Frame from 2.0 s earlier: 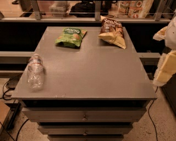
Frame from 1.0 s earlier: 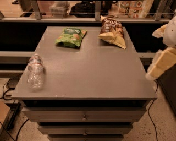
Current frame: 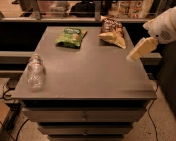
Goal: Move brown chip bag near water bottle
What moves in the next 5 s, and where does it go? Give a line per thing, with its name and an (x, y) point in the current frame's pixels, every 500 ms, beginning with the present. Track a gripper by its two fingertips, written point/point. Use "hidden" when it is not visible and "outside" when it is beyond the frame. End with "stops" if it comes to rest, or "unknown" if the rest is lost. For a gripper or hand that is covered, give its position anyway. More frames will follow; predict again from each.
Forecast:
brown chip bag: (112, 32) (112, 32) (112, 32) (112, 32) (112, 32) (112, 32) (112, 31) (110, 29) stops
white robot gripper with yellow fingers: (129, 59)/(144, 26) (119, 45)/(137, 19) (116, 40)/(135, 16) (109, 39)/(129, 20) (102, 37)/(123, 23) (100, 37)/(120, 26) (101, 36)/(118, 26) (104, 35)/(112, 30) (106, 35)/(110, 31) stops

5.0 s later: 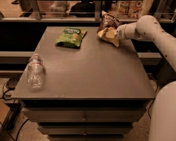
brown chip bag: (110, 29) (110, 29) (110, 29) (110, 29) (110, 29) (109, 29) (107, 29) (107, 30) (107, 30) (105, 30) (101, 31)
white robot gripper with yellow fingers: (106, 34)/(110, 31) (106, 34)/(110, 31) (106, 34)/(110, 31) (106, 34)/(110, 31) (106, 34)/(110, 31) (104, 35)/(111, 30) (98, 37)/(115, 27) (99, 37)/(115, 27) (100, 37)/(113, 28) (101, 36)/(108, 30) (100, 34)/(103, 31)

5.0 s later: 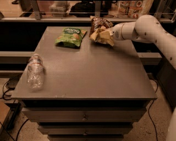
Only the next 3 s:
brown chip bag: (101, 31) (93, 28) (88, 26) (80, 29) (72, 32) (67, 39) (68, 48)
white robot gripper with yellow fingers: (100, 34)/(103, 31) (92, 32)/(94, 27) (87, 31)/(90, 26) (81, 34)/(83, 28) (75, 37)/(77, 30) (71, 45)/(73, 37) (71, 54)/(73, 46)

